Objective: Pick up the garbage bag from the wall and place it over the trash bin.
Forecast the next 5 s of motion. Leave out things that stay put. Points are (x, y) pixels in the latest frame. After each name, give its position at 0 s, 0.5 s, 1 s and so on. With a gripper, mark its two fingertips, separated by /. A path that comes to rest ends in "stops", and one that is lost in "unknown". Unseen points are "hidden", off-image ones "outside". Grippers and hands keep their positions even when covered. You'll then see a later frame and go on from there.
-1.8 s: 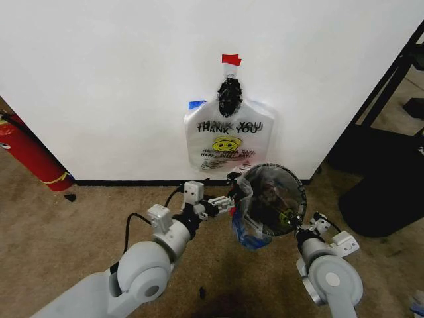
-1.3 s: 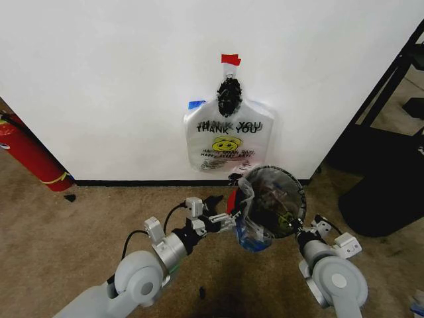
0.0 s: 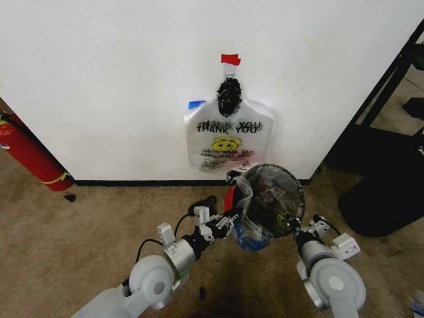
clear plastic bag with smiley print: (268, 201) (268, 202) (267, 201) (265, 201) (264, 201) (264, 202) (261, 207) (255, 216) (242, 222) (229, 227) (221, 229)
blue patterned trash bin: (267, 207) (267, 207) (267, 207) (265, 205) (264, 205) (264, 206) (261, 212) (255, 222) (243, 228) (232, 233) (224, 236)
robot's left gripper: (239, 210)/(242, 210) (239, 209)/(239, 209) (232, 211)/(233, 211) (232, 209)/(232, 209) (229, 211)/(232, 211) (208, 209)/(223, 209) (190, 208)/(211, 213) (155, 186)/(181, 188) (118, 198)/(148, 195) (109, 201)/(139, 197) (113, 199)/(143, 196)
robot's right gripper: (288, 216)/(288, 216) (289, 215)/(289, 215) (289, 214)/(289, 214) (287, 214)/(287, 213) (287, 214)/(287, 214) (288, 213)/(288, 213) (290, 216)/(290, 216) (281, 224)/(281, 224) (263, 225)/(263, 225) (247, 223)/(247, 223) (248, 222)/(248, 222)

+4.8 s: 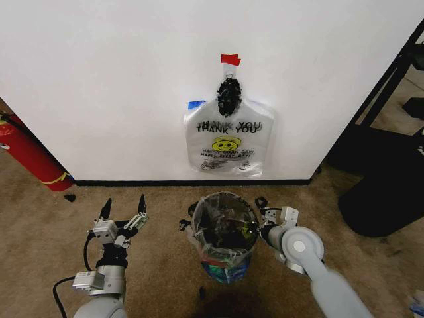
robot's left gripper: (111, 199)/(141, 195) (115, 201)/(144, 197) (117, 199)/(146, 195) (117, 199)/(147, 195) (118, 199)/(148, 195) (119, 198)/(149, 195) (113, 190)/(145, 186) (112, 196)/(145, 192) (114, 197)/(148, 194) (117, 199)/(151, 196) (119, 200)/(153, 198)
robot's right gripper: (248, 224)/(248, 224) (250, 222)/(246, 221) (256, 224)/(240, 218) (258, 225)/(239, 217) (254, 222)/(236, 215) (255, 209)/(237, 205) (291, 187)/(264, 187) (313, 196)/(279, 198) (316, 202)/(281, 203) (314, 208)/(279, 208) (314, 207)/(279, 207)

